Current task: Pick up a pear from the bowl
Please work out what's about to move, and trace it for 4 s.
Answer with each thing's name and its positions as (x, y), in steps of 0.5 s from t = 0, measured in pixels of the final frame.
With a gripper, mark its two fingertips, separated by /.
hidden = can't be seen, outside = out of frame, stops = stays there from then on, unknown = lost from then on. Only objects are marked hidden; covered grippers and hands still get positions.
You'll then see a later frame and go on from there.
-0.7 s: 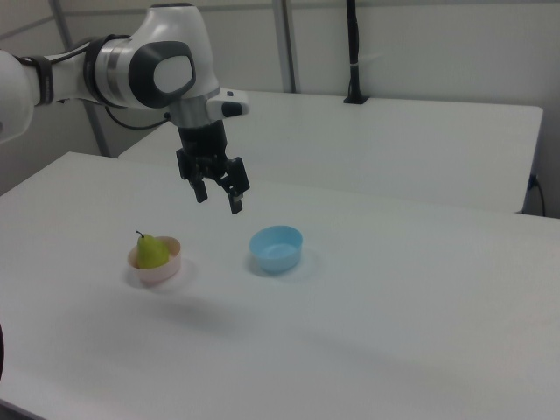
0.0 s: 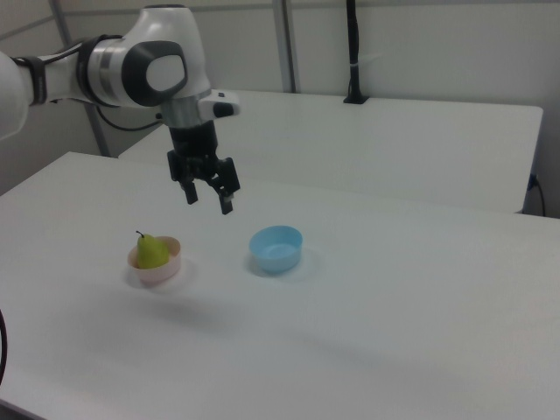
green pear: (152, 254) (152, 254) (152, 254) (153, 254) (154, 255) (178, 257) (202, 260) (223, 266) (229, 283)
gripper: (228, 212)/(196, 203) (177, 214)/(144, 211) (164, 238)/(130, 238) (167, 253)/(135, 254) (165, 255)/(143, 256) (169, 241)/(146, 241) (198, 233)/(173, 232) (238, 272)/(212, 270) (248, 278)/(212, 277)

